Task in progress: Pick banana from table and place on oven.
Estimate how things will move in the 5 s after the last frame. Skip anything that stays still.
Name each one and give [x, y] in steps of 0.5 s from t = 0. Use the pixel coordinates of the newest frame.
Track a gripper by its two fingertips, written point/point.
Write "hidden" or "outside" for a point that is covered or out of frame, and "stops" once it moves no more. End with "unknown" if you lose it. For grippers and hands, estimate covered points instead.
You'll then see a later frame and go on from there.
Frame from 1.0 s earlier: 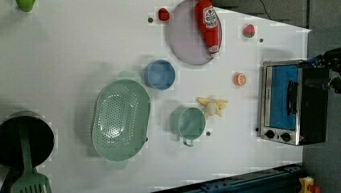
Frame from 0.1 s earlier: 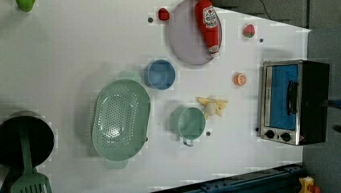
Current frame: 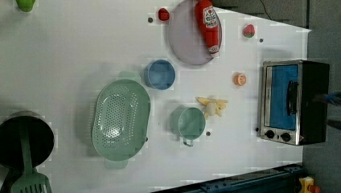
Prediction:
peeled yellow plush banana: [212, 107] [212, 107] [212, 107] [212, 104] [211, 100] [238, 97] [277, 95] [325, 88] [332, 100] [324, 111] [323, 103]
black two-finger gripper: [312, 99]/[325, 123] [240, 91]/[254, 109] [218, 96]/[231, 112] [212, 96]/[224, 109] [208, 97]/[217, 105] [232, 95]/[242, 103] [271, 91]/[282, 103] [322, 84]/[331, 96] [329, 97]/[339, 108] [318, 108]/[330, 116] [321, 88]/[331, 105]

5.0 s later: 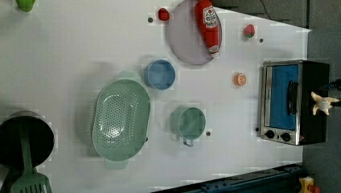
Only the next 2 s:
black two-finger gripper: [321, 88]/[330, 104] [323, 92]/[334, 108] outside outside [311, 97]/[323, 125]

